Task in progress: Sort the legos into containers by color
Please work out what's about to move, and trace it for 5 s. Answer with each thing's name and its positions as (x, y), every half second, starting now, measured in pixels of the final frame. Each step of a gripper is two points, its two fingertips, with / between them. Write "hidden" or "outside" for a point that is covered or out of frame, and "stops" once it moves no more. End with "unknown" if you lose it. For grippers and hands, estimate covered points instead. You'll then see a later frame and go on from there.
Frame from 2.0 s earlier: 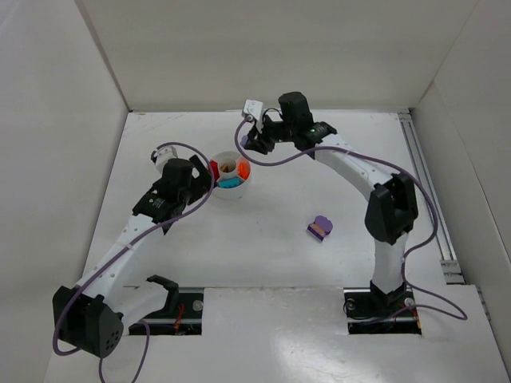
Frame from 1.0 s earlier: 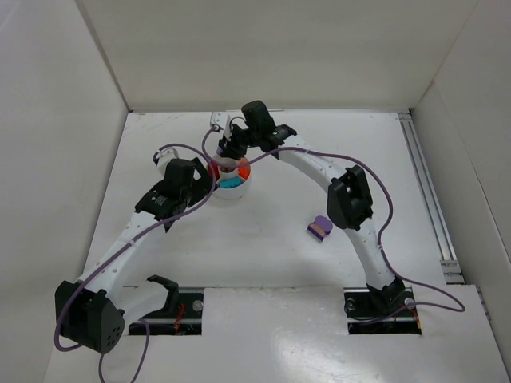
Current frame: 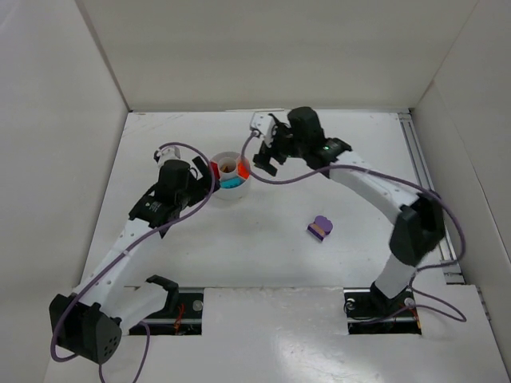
rounded purple lego: (323, 224) (323, 224) (323, 224) hidden hidden hidden (316, 210) (315, 205) (314, 201) (315, 195) (329, 179)
purple lego with orange-brown stripe: (316, 231) (316, 231) hidden hidden hidden hidden hidden hidden hidden hidden (292, 207)
robot's left gripper: (193, 194)/(218, 180) (250, 210)/(277, 215) (298, 224)/(321, 243) (307, 220)/(329, 238) (311, 225)/(324, 236) (299, 218)/(311, 231) (303, 209)/(315, 225) (301, 203)/(314, 219) (301, 198)/(315, 214) (299, 196)/(313, 211) (277, 195)/(294, 205)
robot's right gripper: (254, 164)/(264, 138) (332, 202)/(354, 184) (363, 201)/(391, 190) (361, 202)/(388, 189) (366, 200)/(394, 187) (347, 203)/(369, 185) (325, 208)/(332, 187) (323, 201)/(330, 187) (314, 198)/(319, 188) (313, 193)/(316, 188) (329, 176)/(333, 169)

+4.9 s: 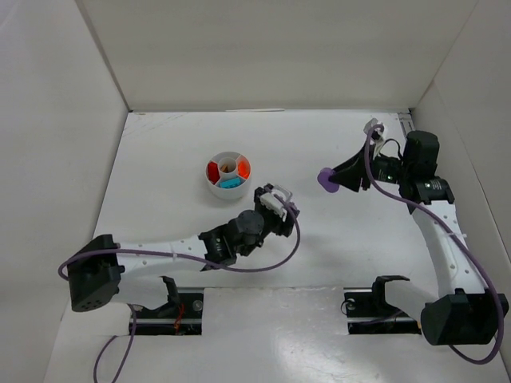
rounded purple lego: (328, 180) (336, 179) (340, 177) (341, 177) (341, 177) (342, 177) (314, 156) (263, 136) hidden hidden hidden
purple lego with orange-brown stripe: (292, 207) hidden (222, 149) (224, 150) (226, 154) (226, 155) hidden hidden hidden hidden hidden
robot's left gripper: (281, 197)/(297, 208) (220, 151)/(237, 148) (209, 158)/(222, 153) (214, 152)/(227, 147) (214, 155)/(229, 150) (214, 156)/(232, 150) (189, 132)/(215, 124) (172, 188)/(193, 170) (171, 199)/(190, 180) (173, 201)/(192, 182) (175, 202)/(194, 183)
robot's right gripper: (329, 176)/(332, 170) (333, 179)/(337, 171) (340, 174)/(346, 167) (340, 174)/(345, 168) (340, 175)/(345, 168) (341, 174)/(346, 168) (321, 159)/(326, 150) (248, 140)/(248, 130) (217, 149)/(215, 140) (216, 154)/(213, 145) (215, 154)/(213, 145)

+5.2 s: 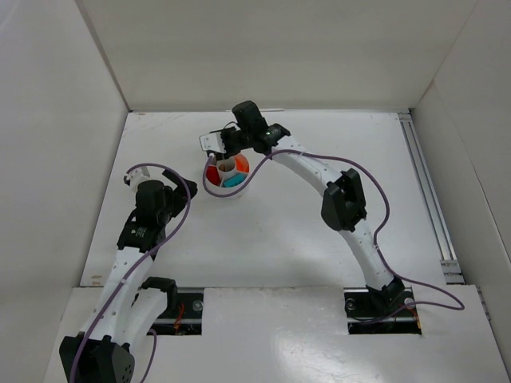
rounded purple lego: hidden (223, 152) hidden (228, 142) (228, 142) (228, 142) hidden hidden hidden hidden hidden
robot's left gripper: (175, 202)/(194, 183) (174, 203)/(193, 184) (175, 194)/(195, 174) (189, 138)/(214, 130) (212, 134)/(236, 135) (211, 137)/(235, 136) (222, 147)/(232, 147) (212, 142)/(221, 141) (190, 133)/(200, 130) (196, 133)/(207, 130) (214, 148)/(224, 146)
robot's right gripper: (214, 152)/(212, 142) (213, 142)/(210, 127) (225, 148)/(224, 126) (276, 132)/(284, 105) (314, 134)/(326, 110) (321, 122)/(335, 101) (331, 117)/(346, 96) (333, 115)/(349, 94) (331, 110)/(347, 89) (315, 129)/(327, 106) (314, 128)/(327, 104)

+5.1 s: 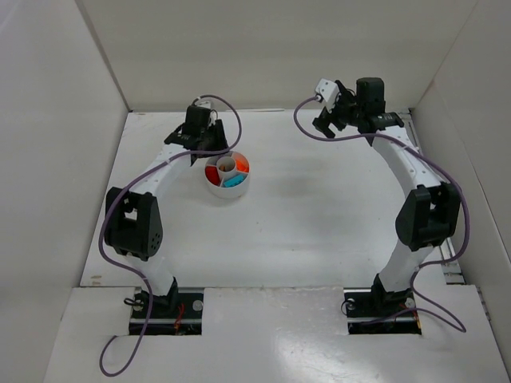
robot's left gripper: (216, 150)/(226, 148) (212, 155)/(222, 153) (210, 159)/(221, 157) (210, 158)/(220, 156) (212, 157)/(223, 155) (210, 156)/(221, 154) (217, 156)/(223, 154) (194, 146)/(209, 142) (184, 155)/(200, 146) (189, 163)/(201, 152) (194, 164)/(201, 157)

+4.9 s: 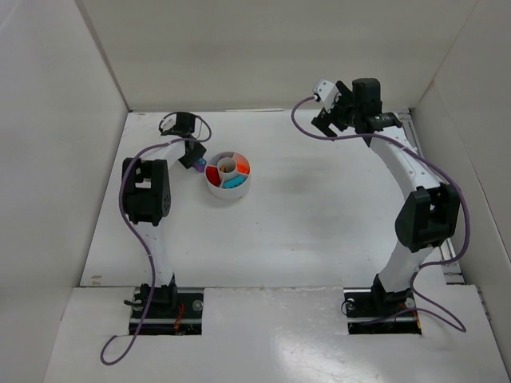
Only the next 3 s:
round white divided container: (228, 175) (228, 175) (229, 175) (230, 176) (235, 176) stops
robot's left gripper: (194, 164)/(200, 157) (190, 152)/(197, 146) (199, 141)/(208, 135) (209, 148)/(218, 143) (209, 154)/(218, 150) (220, 157)/(233, 152) (206, 151)/(232, 138)
robot's right gripper: (321, 127)/(336, 104) (322, 131)/(338, 107) (324, 135)/(339, 112) stops

